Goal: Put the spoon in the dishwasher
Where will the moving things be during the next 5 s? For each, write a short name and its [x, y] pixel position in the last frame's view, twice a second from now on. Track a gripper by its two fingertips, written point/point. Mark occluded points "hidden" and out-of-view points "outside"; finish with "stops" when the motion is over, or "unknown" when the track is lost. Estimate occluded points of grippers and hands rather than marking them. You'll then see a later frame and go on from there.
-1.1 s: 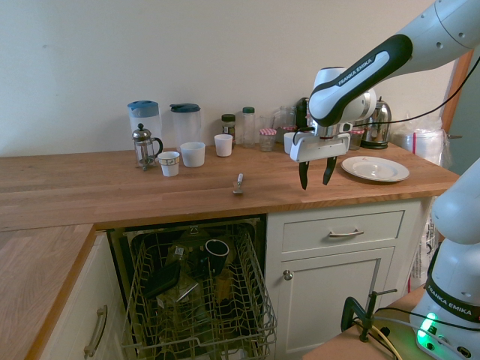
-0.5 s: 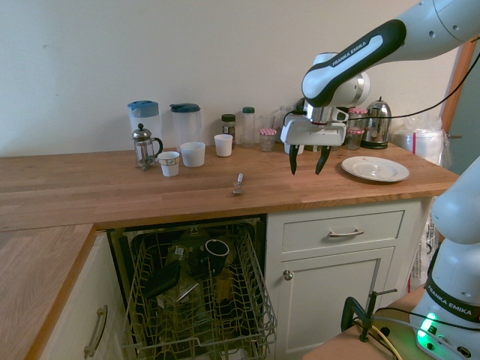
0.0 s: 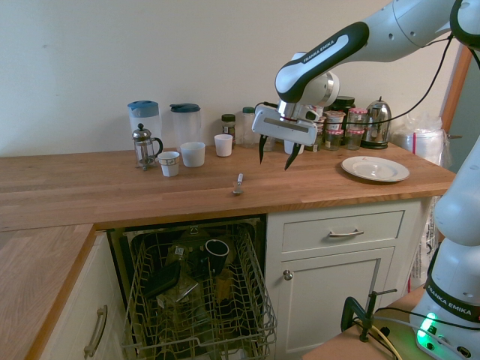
metal spoon with white handle: [239, 185] [239, 185] [239, 185] [239, 185] [239, 185] [239, 185] [238, 182] [237, 176] [236, 174] [236, 200] [235, 226]
robot gripper with black fingers: [260, 164]/[285, 170] [242, 164]/[266, 167] [237, 172]/[260, 175] [232, 181]/[255, 182] [231, 183]/[251, 184] [230, 184]/[248, 185] [231, 179]/[245, 181] [234, 170]/[242, 171] [237, 165]/[240, 165] [235, 191]/[239, 191] [233, 217]/[237, 217]

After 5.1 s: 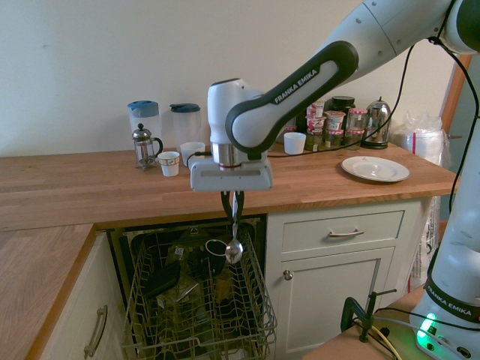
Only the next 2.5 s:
metal spoon with white handle: [235, 233] [231, 271] [228, 304] [231, 313] [228, 316] [225, 321]
robot gripper with black fingers: [233, 223]/[237, 223] [228, 260]/[233, 260] [225, 293]/[229, 293] [228, 304]/[233, 303] [224, 305]/[231, 304] [216, 295]/[233, 293]

